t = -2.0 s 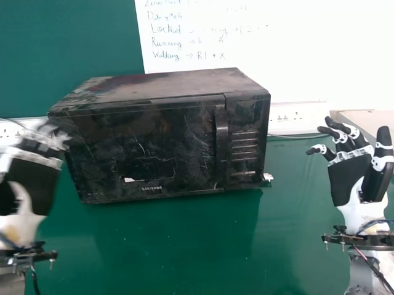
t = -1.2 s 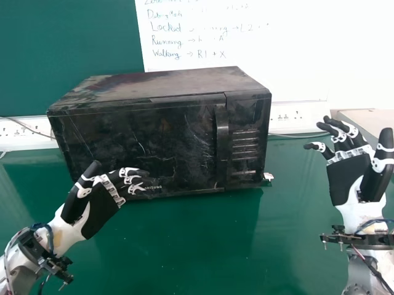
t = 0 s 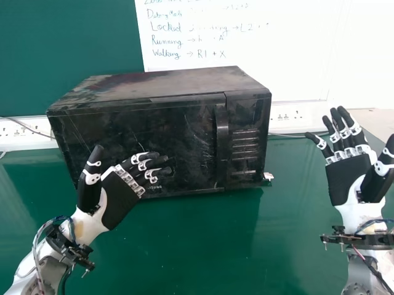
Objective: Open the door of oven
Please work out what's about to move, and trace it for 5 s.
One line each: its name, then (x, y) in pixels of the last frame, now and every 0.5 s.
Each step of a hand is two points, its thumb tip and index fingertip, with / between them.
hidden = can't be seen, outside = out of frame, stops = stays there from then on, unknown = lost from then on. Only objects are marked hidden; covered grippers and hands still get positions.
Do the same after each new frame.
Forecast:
left robot hand: (99, 146)/(158, 154) (101, 132)/(155, 140) (110, 124)/(159, 133) (125, 121)/(170, 134) (145, 118)/(183, 132) (165, 114)/(195, 129) (177, 111)/(204, 128) (181, 112)/(207, 128) (185, 111)/(210, 128) (191, 108)/(218, 126) (205, 104)/(230, 125)
right robot hand: (393, 135)/(339, 107) (391, 133)/(337, 108) (390, 130)/(336, 108) (389, 130)/(336, 106) (389, 130)/(337, 106) (389, 131)/(338, 106) (390, 130)/(339, 104) (389, 128)/(340, 102) (388, 128)/(341, 102) (390, 129)/(342, 103) (390, 130)/(343, 104)

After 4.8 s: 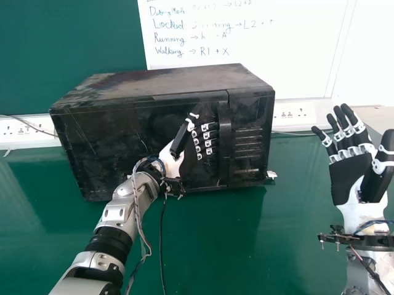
black microwave oven door: (143, 149) (143, 149) (143, 149) (143, 149) (146, 149) (148, 149) (149, 150) (149, 151) (149, 154) (148, 157) (146, 162)
left robot hand: (201, 104)/(227, 124) (211, 104)/(235, 126) (220, 103)/(243, 127) (224, 103)/(245, 128) (221, 104)/(245, 130) (218, 105)/(245, 132) (215, 107)/(245, 133) (212, 108)/(246, 135) (210, 114)/(247, 139) (207, 119)/(247, 144) (199, 128)/(244, 152)
right robot hand: (390, 130)/(343, 104) (390, 131)/(344, 105) (393, 130)/(345, 102) (393, 133)/(345, 106) (393, 135)/(345, 108) (393, 136)/(345, 110) (393, 137)/(345, 112) (393, 139)/(345, 114) (393, 138)/(345, 113) stops

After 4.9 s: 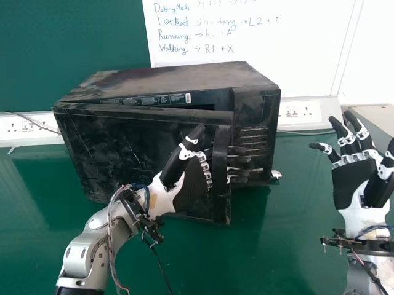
black microwave oven door: (147, 160) (144, 167) (141, 173) (135, 180) (129, 187) (119, 195) (107, 199) (95, 202) (78, 206) (31, 212) (29, 208)
left robot hand: (202, 125)/(246, 150) (185, 137)/(236, 161) (168, 148)/(226, 172) (141, 163)/(209, 189) (118, 173)/(194, 206) (80, 203)/(166, 232) (40, 231)/(136, 251) (0, 258)/(107, 268) (0, 277)/(84, 281) outside outside
right robot hand: (393, 136)/(346, 111) (393, 134)/(347, 110) (393, 133)/(347, 108) (393, 131)/(345, 107) (393, 133)/(344, 105) (393, 127)/(345, 103) (393, 124)/(342, 104) (392, 122)/(339, 106) (393, 124)/(335, 122) (372, 120)/(333, 123) (374, 119)/(333, 123)

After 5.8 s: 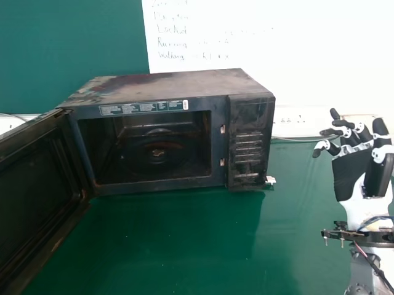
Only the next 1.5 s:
robot's right hand: (358, 115) (361, 115) (361, 113) (364, 108)

